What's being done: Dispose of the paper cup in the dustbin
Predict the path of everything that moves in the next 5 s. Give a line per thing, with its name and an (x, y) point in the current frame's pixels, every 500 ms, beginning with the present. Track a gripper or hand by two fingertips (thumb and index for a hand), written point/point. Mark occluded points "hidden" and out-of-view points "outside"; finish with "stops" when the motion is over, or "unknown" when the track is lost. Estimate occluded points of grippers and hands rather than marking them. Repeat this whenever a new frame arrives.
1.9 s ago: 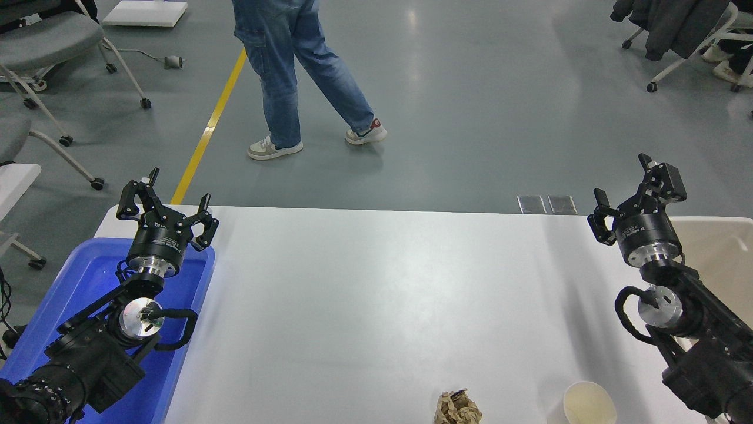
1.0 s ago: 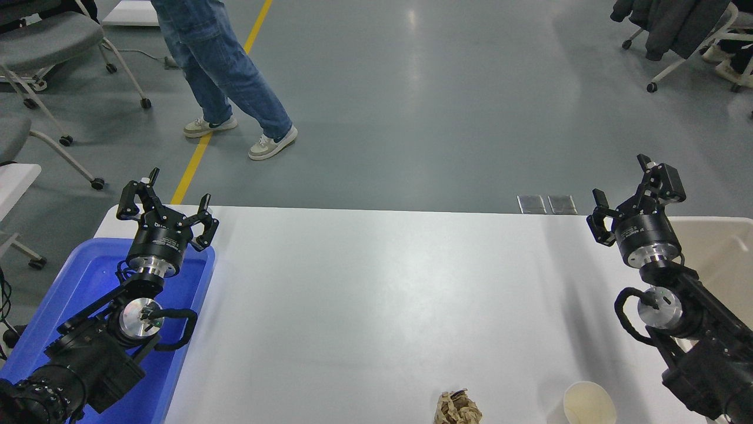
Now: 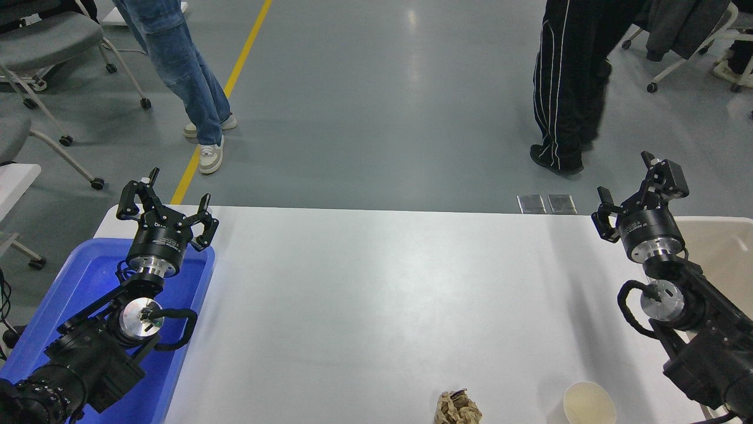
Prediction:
white paper cup: (582, 409) (582, 409) (582, 409) (582, 409) (582, 409) (582, 409) (582, 409) (582, 409) (583, 406) (586, 395) (586, 377)
right gripper: (602, 188)/(646, 153) (618, 182)/(655, 143) (657, 187)/(663, 143) (709, 203)/(687, 163) (663, 244)/(651, 225) (618, 323)/(605, 313) (611, 379)/(593, 368) (608, 402)/(590, 390) (604, 412)/(588, 401) (602, 396)/(590, 386) (600, 374)/(589, 365)
bystander's hand: outside outside (25, 11)/(34, 15) (11, 25)/(23, 27) stops

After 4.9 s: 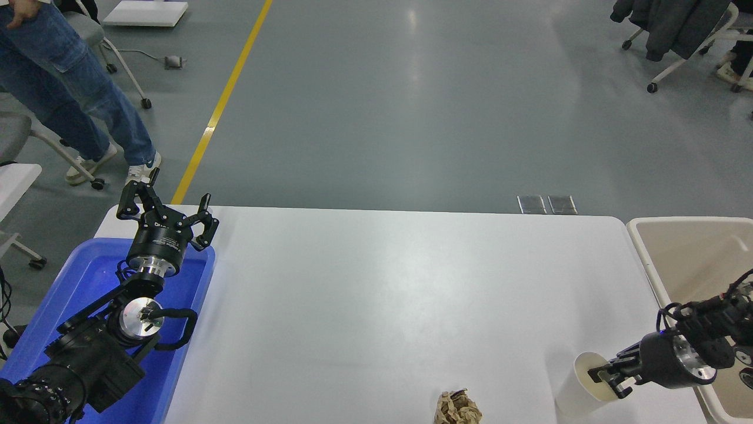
white paper cup: (586, 384) (593, 331) (613, 250) (672, 178) hidden hidden hidden (725, 324) (697, 358) hidden hidden
right gripper: (600, 382)/(589, 372) (610, 328)/(598, 320) (639, 252)/(625, 244) (707, 185)/(695, 177) outside outside outside (752, 319)/(747, 306) (752, 293)/(745, 275) (750, 217)/(744, 195) (718, 173)/(721, 142)
bystander's hand: (8, 27)/(20, 26) (1, 21)/(11, 19) (0, 10)/(5, 11) (14, 16)/(22, 16) (46, 28)/(59, 27) (58, 34)/(72, 32) (56, 40)/(73, 39) (39, 59)/(56, 55) (18, 78)/(34, 73) outside outside

